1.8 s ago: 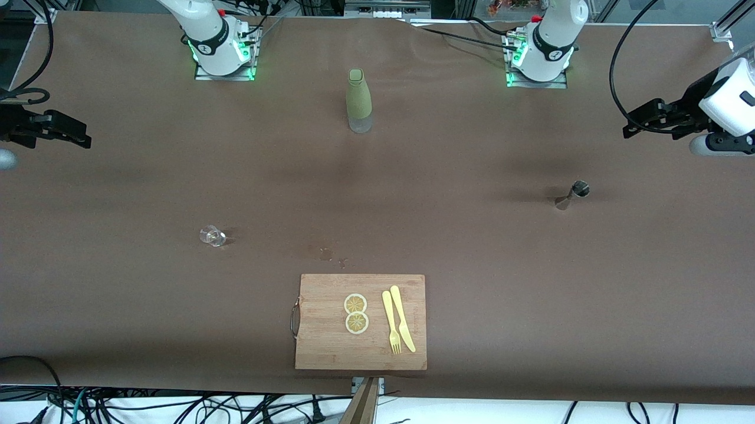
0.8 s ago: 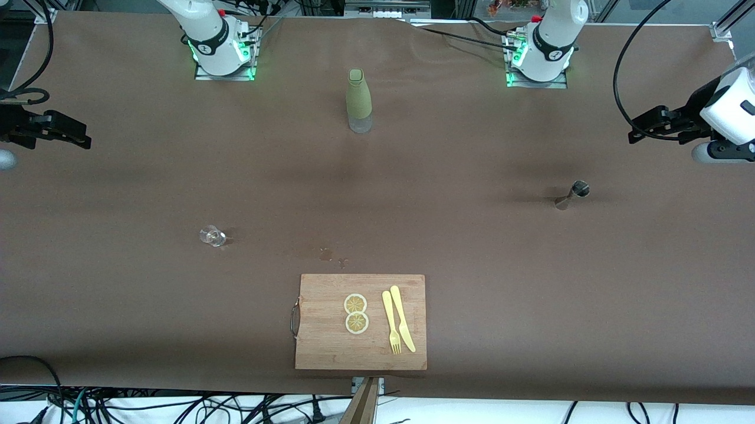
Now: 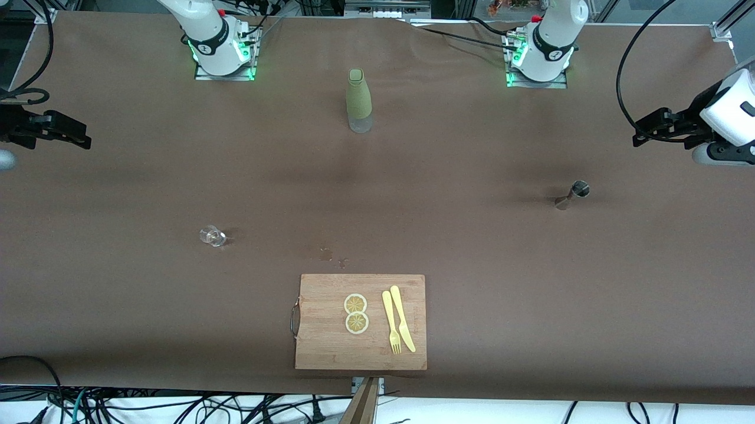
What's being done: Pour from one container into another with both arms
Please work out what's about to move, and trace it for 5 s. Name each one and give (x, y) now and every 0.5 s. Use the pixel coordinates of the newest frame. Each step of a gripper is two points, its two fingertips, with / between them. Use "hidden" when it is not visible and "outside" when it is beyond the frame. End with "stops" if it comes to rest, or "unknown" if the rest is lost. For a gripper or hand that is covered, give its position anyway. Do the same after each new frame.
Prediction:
robot's right gripper: (35, 144)/(86, 144) (35, 144)/(86, 144) (35, 144)/(86, 144) (35, 144)/(86, 144) (34, 144)/(85, 144) (29, 154)/(77, 157) (43, 164)/(88, 168) (48, 183)/(92, 177) (62, 222)/(96, 197) (111, 250)/(130, 219) (150, 257)/(158, 225)

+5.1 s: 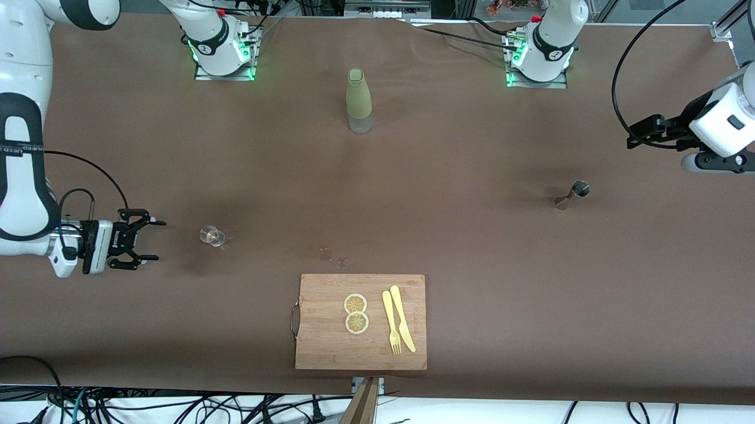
robot's left gripper: (630, 145)/(675, 147) (653, 164)/(694, 173) (662, 178)/(689, 199) (642, 186)/(652, 215) (614, 198)/(616, 229) (586, 193)/(583, 223) (578, 188)/(573, 216) (573, 188)/(569, 213) (569, 188)/(566, 209) stops
robot's right gripper: (158, 256)/(165, 225) (182, 260)/(187, 229) (199, 262)/(203, 231) (210, 256)/(212, 226) (221, 252)/(223, 221) (227, 252)/(228, 221) (228, 251)/(229, 221) (231, 248)/(232, 225) (233, 245)/(234, 230) stops

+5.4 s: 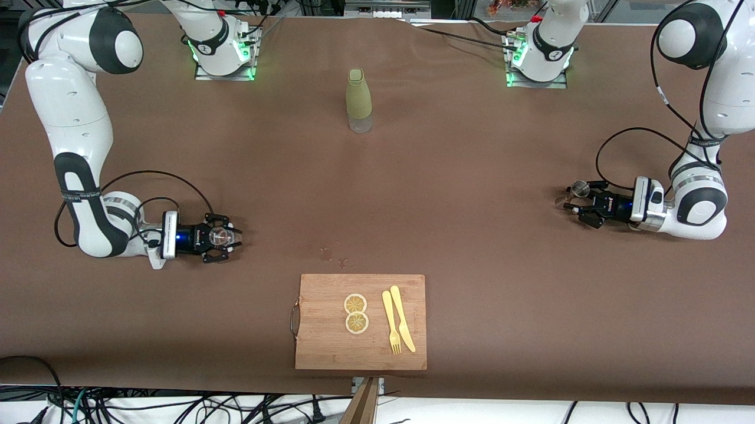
small clear glass: (222, 237) (230, 239) (240, 245) (249, 252) (254, 256) (255, 257) (254, 260) (250, 266) (251, 269) (257, 268) (267, 260)
metal jigger: (572, 196) (572, 196) (572, 196) (572, 196) (573, 196) (574, 197) (563, 206) (537, 220) (493, 232) (426, 242) (370, 247)
robot's left gripper: (567, 191)/(564, 206) (568, 190)/(565, 206) (568, 191)/(565, 205) (567, 194)/(566, 201) (567, 194)/(566, 201) (574, 196)/(572, 202) (558, 204)/(556, 211) (532, 217)/(531, 225) (488, 232)/(487, 240) (416, 241)/(416, 249) (373, 244)/(374, 252)
robot's right gripper: (244, 243)/(244, 231) (252, 244)/(251, 232) (261, 252)/(262, 240) (273, 259)/(273, 247) (277, 264)/(278, 252) (277, 264)/(278, 252) (277, 265)/(278, 253) (272, 272)/(273, 260) (276, 273)/(278, 261) (278, 272)/(279, 260) (286, 262)/(287, 250)

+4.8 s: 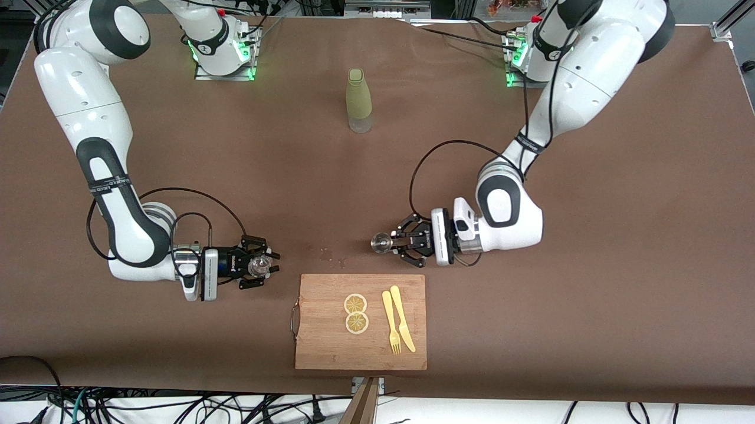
small clear glass: (261, 265) (279, 252) (284, 249) (288, 249) (290, 250) (292, 251) (296, 251) stops
metal jigger: (382, 244) (349, 254) (330, 257) (319, 257) stops
robot's left gripper: (382, 240)/(383, 249) (353, 250)/(354, 258) (336, 254)/(338, 261) (326, 252)/(328, 259) stops
robot's right gripper: (282, 267)/(283, 256) (298, 250)/(299, 238) (302, 246)/(302, 235) (305, 245)/(306, 234) (304, 246)/(305, 235) (305, 247)/(308, 237) stops

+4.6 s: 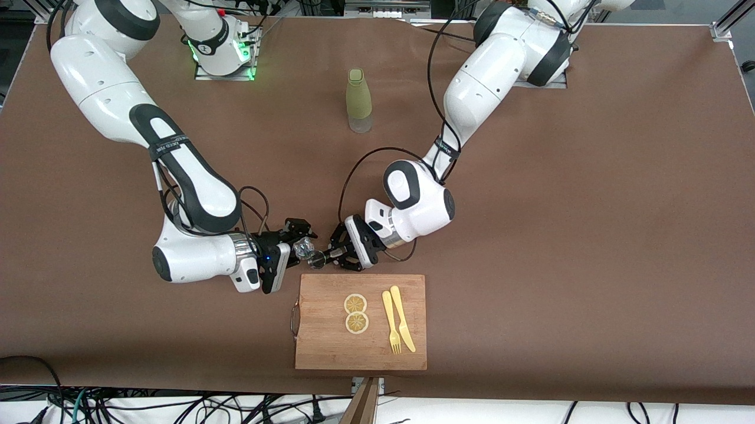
small clear glass: (303, 249) (298, 252) (282, 257) (261, 252) (238, 240) (223, 229) (217, 227) stops
metal jigger: (316, 258) (316, 259) (324, 264) (372, 254) (447, 234) (524, 213) (559, 200) (569, 197) (576, 196) stops
robot's left gripper: (324, 254)/(326, 261) (323, 254)/(326, 261) (325, 259)/(328, 266) (365, 261)/(365, 269) (442, 234)/(440, 242) (521, 209)/(517, 216) (562, 197)/(558, 203) (567, 195)/(564, 201) (571, 195)/(568, 201) (578, 189)/(571, 206) (609, 201)/(600, 227)
robot's right gripper: (314, 245)/(317, 234) (310, 250)/(312, 238) (304, 257)/(305, 244) (283, 260)/(282, 248) (261, 243)/(258, 231) (244, 230)/(241, 219) (237, 231)/(234, 220) (233, 232)/(227, 210) (202, 237)/(195, 208) (159, 243)/(153, 210) (118, 234)/(119, 202)

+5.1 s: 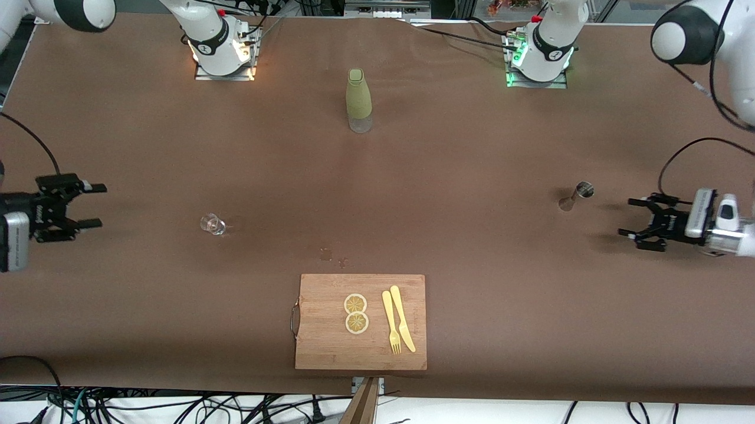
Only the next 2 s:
robot's left gripper: (628, 203)/(619, 231) (688, 195)/(685, 233) (708, 158)/(730, 201) (673, 141)/(712, 173) (634, 142)/(681, 155)
robot's right gripper: (103, 222)/(108, 190) (60, 162)/(91, 146) (67, 138)/(108, 137) (23, 137)/(73, 136) (24, 132)/(78, 131)

